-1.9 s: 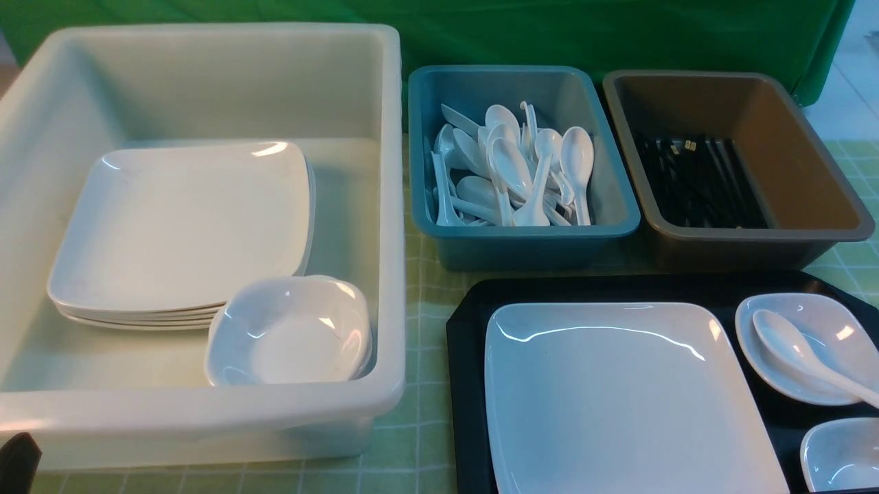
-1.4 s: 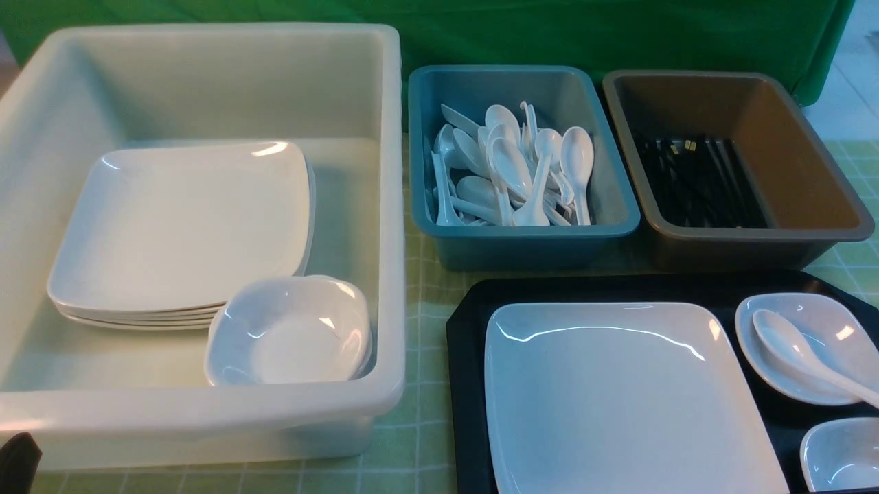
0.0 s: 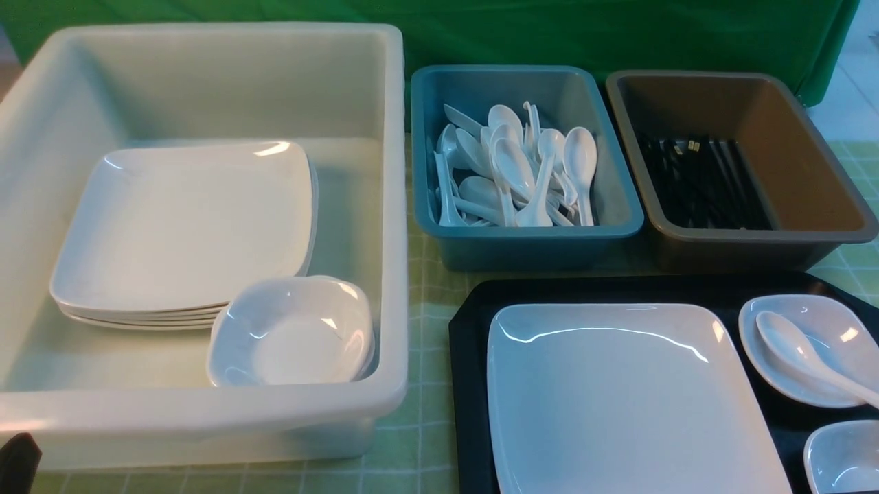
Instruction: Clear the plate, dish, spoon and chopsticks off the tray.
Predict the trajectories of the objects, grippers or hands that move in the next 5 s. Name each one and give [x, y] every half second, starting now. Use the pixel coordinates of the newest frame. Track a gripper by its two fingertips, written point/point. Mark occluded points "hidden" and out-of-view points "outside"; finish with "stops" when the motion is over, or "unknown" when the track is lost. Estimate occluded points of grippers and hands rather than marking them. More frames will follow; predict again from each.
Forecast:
white soup spoon: [810, 358] [810, 358] [810, 358] [810, 358] [810, 358] [810, 358] [815, 363] [824, 350] [871, 254] [691, 129] [541, 85]
robot's right gripper: outside outside [865, 367]/[869, 365] [850, 377]/outside [833, 390]/[861, 367] [822, 379]/[844, 361] [820, 393]/[841, 376] [826, 391]/[840, 379] [858, 285]/outside [663, 152]/[683, 142] [521, 98]/[539, 90]

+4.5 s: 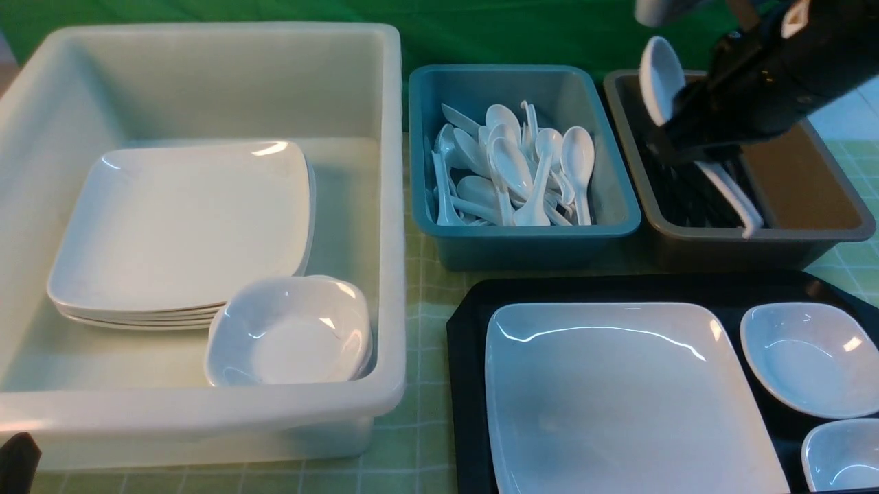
white soup spoon: [691, 129] [541, 85] [530, 177] stops
robot's right gripper: [663, 152]/[683, 142] [521, 98]/[539, 90] [565, 54]/[583, 45] outside outside outside outside outside/[878, 456] outside/[848, 468] outside outside

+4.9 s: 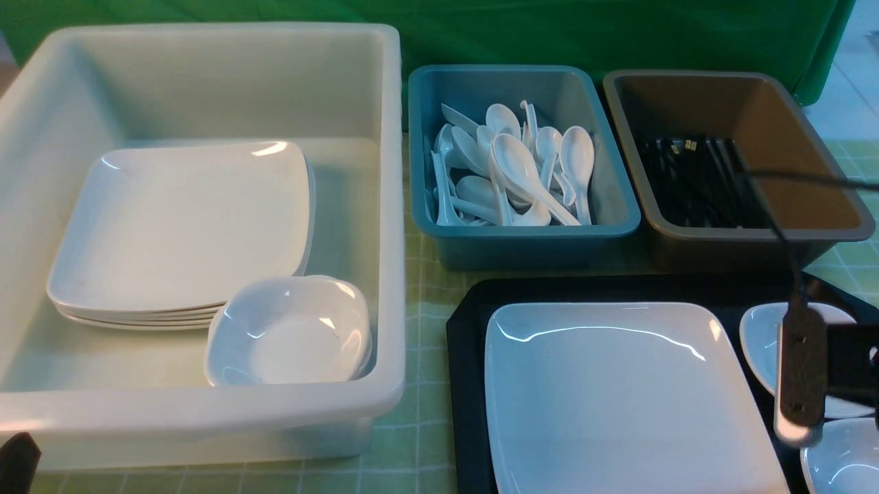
black chopsticks: hidden [823, 110] [752, 105] [719, 170] [716, 187] stops
robot's right gripper: outside [817, 139]/[825, 131] [743, 51]/[752, 50] [695, 119]/[742, 120] outside outside outside outside [776, 493]/[810, 481] outside outside

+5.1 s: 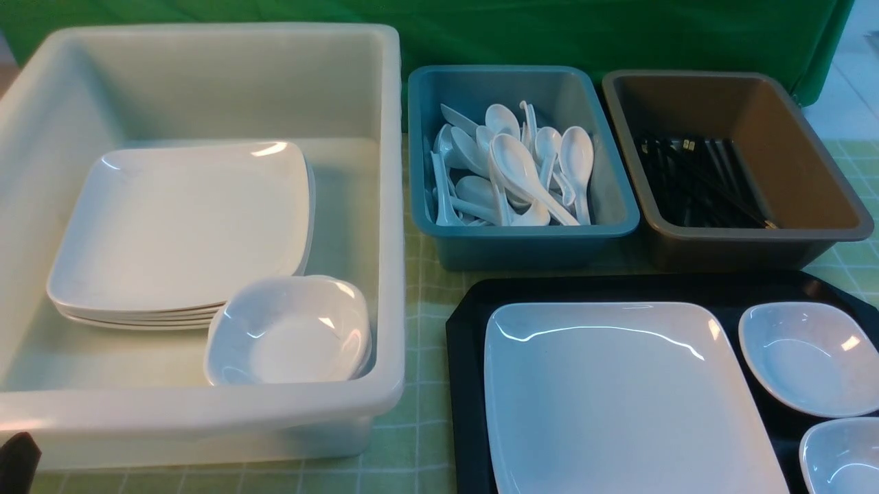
white square plate: [628, 409] [628, 409] [628, 409] [628, 409] [628, 409] [628, 409] [628, 409] [628, 409] [629, 409] [640, 415] [666, 425]
robot's left gripper: outside/[23, 443] outside/[26, 432] [46, 410]/[38, 394] [202, 295]/[202, 295] [394, 446]/[395, 446] [507, 357]/[538, 362] [532, 290]/[564, 301] [500, 316]/[528, 329] [486, 314]/[517, 327] [509, 341]/[552, 352] [530, 359]/[548, 362]

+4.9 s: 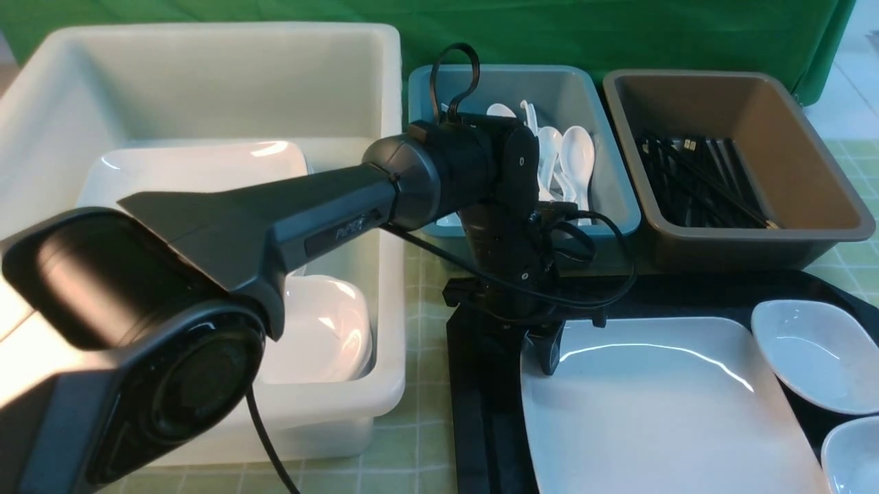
white square plate: [668, 427] [657, 410] [622, 375] [431, 267] [241, 160] [121, 156] [146, 188] [138, 190] [147, 196] [163, 202] [172, 206]
robot's left gripper: [530, 360]/[547, 363] [529, 326]/[538, 328] [541, 244]/[544, 245] [452, 56]/[455, 55] outside outside outside outside [55, 269]/[57, 266] [59, 296]/[83, 258] [45, 262]/[100, 219]

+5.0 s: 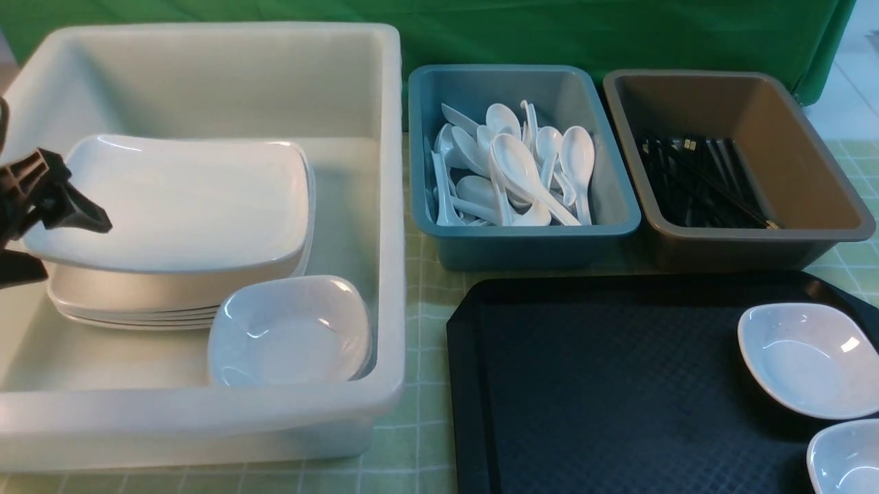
white square plate: [172, 206] [172, 214] [183, 222] stops
small white dish: [869, 473] [869, 473] [869, 473] [869, 473] [869, 473] [869, 473] [869, 473] [869, 473] hidden hidden [845, 432]
robot's left gripper: [45, 262]/[100, 219] [46, 275]/[101, 234] [45, 289]/[102, 250] [57, 218]/[78, 204] [167, 192]/[168, 192] [239, 231]/[240, 231] [236, 232]/[237, 232] [237, 232]/[238, 232] [238, 232]/[239, 232] [236, 232]/[236, 232] [200, 233]/[201, 233]
robot's right gripper: outside outside outside outside outside outside outside outside outside outside [794, 427]/[798, 425]

